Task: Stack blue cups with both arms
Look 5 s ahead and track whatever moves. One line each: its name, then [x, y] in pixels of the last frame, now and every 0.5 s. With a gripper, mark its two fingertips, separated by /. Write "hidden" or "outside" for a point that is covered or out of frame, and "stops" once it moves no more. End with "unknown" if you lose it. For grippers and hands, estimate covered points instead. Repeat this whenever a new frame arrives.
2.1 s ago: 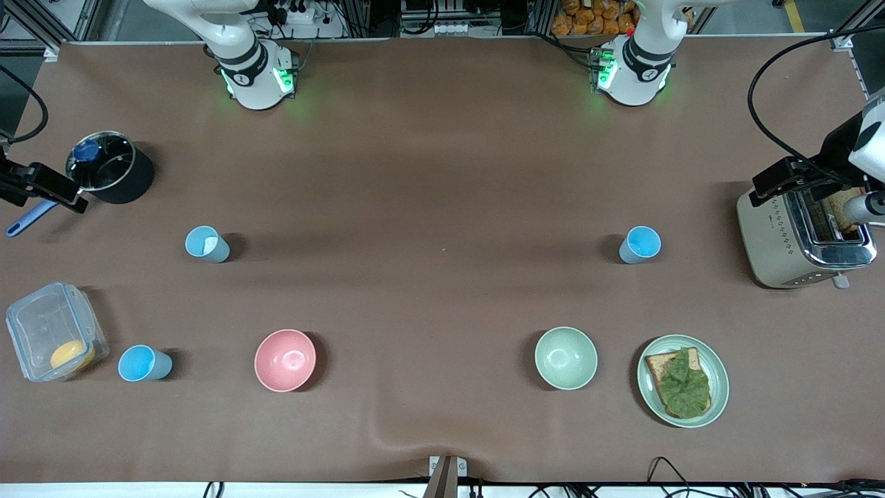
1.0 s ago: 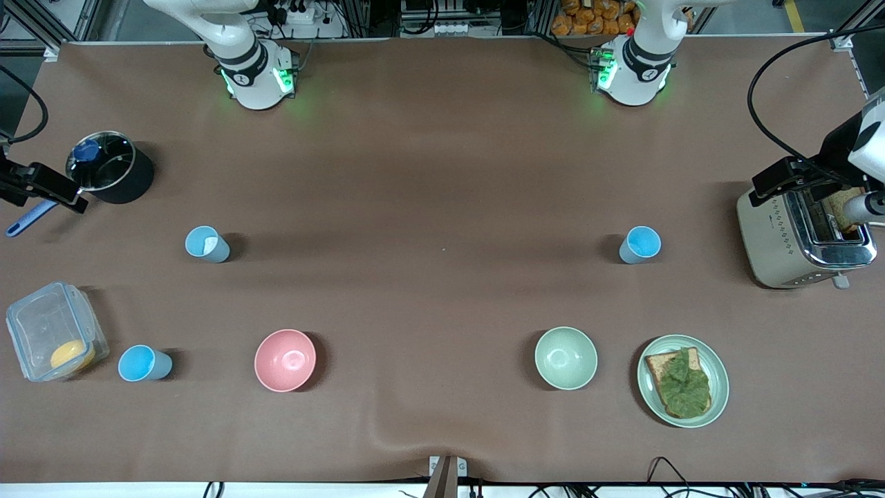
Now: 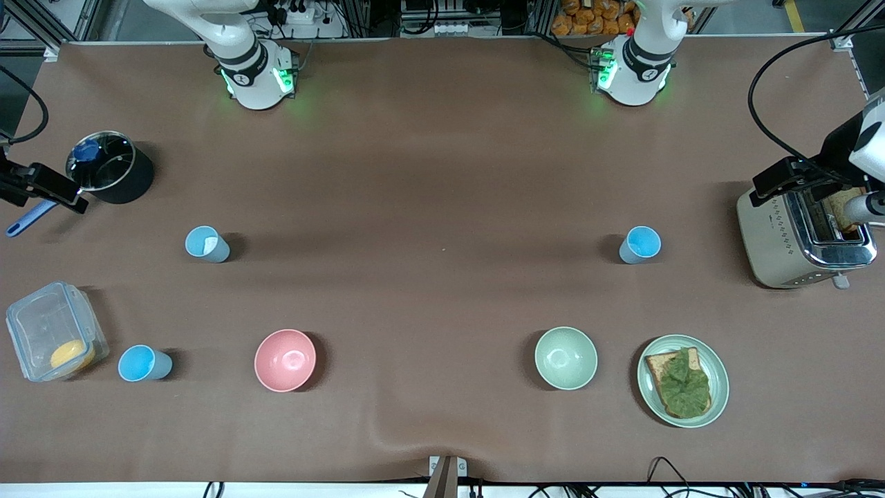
light blue cup: [207, 245] [207, 245] [207, 245] [207, 245] [207, 245] [207, 245] [209, 244] [218, 246] [274, 248] [381, 247] [442, 251]
robot's left gripper: [755, 202]/[811, 196] [746, 210]/[801, 204] [718, 211]/[771, 207] [744, 194]/[799, 189] [740, 197]/[794, 192] [745, 199]/[799, 194] stops
robot's right gripper: [28, 201]/[82, 208] [26, 202]/[80, 209] [44, 224]/[100, 229] [100, 252]/[145, 256] [137, 239]/[176, 240] [163, 238]/[199, 239] [184, 238]/[198, 239] [194, 241]/[195, 241] [251, 250]/[253, 250] [376, 234]/[377, 235] [430, 249]/[431, 249]

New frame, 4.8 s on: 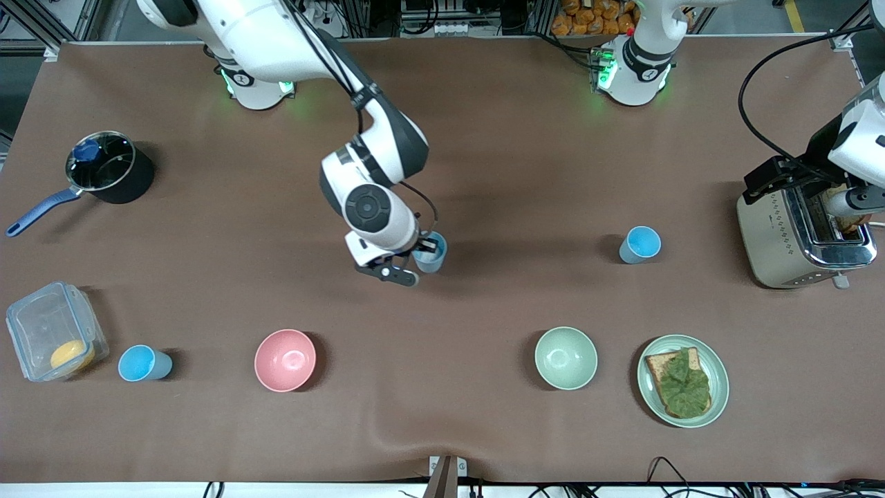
light blue cup: [430, 252] [460, 250] [466, 246] stops
robot's left gripper: [748, 200]/[803, 194] [748, 200]/[804, 194] [750, 200]/[805, 194] [749, 201]/[804, 195] [734, 206]/[788, 201] [681, 225]/[730, 223] [658, 229]/[702, 230] [624, 243]/[664, 246] [610, 241]/[647, 244] [609, 238]/[645, 240] [614, 243]/[632, 244]
robot's right gripper: [415, 246]/[416, 246] [447, 244]/[448, 244] [453, 237]/[455, 237] [442, 236]/[472, 244] [356, 241]/[395, 249] [227, 247]/[270, 251] [120, 225]/[166, 236] [53, 192]/[104, 197] [51, 193]/[103, 198] [41, 202]/[95, 207] [41, 203]/[95, 208]

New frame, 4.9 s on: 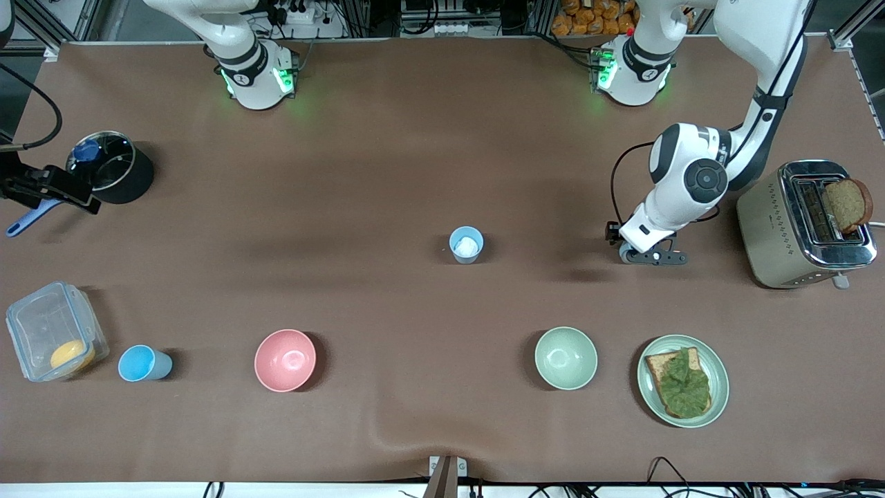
blue cup: [640, 245] [640, 246] [622, 257] [549, 243] [486, 231] [467, 225] [463, 227] [463, 229] [465, 232] stops
robot's left gripper: [611, 242]/[636, 243] [626, 246]/[627, 246] [606, 252]/[607, 252] [514, 229]/[515, 230] [473, 221]/[474, 222] [450, 211]/[451, 212] [452, 215]/[453, 216] [453, 217]/[454, 218] [456, 221]/[458, 221] stops

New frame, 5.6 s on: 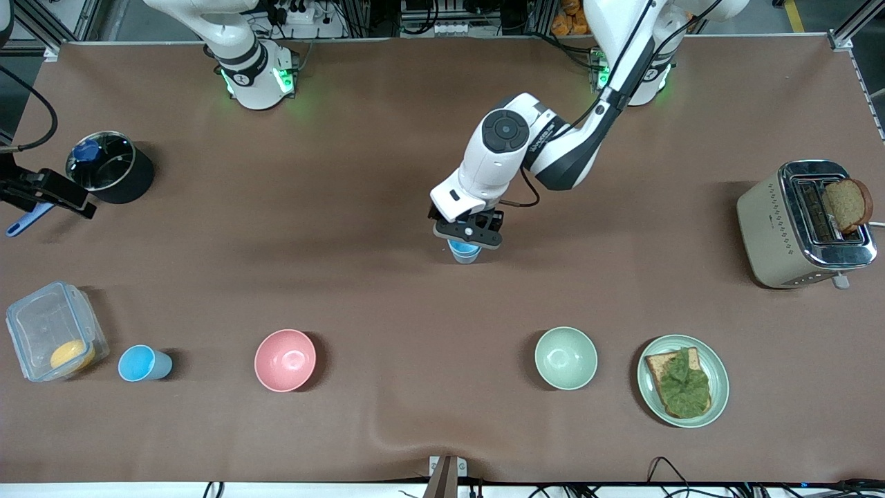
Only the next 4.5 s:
robot's left gripper: [440, 226]/[476, 235] [512, 264]/[555, 267] [651, 232]/[699, 233] [726, 184]/[780, 180] [788, 187]/[842, 177] [757, 187]/[813, 179] [751, 183]/[806, 175] [737, 178]/[793, 172] stops

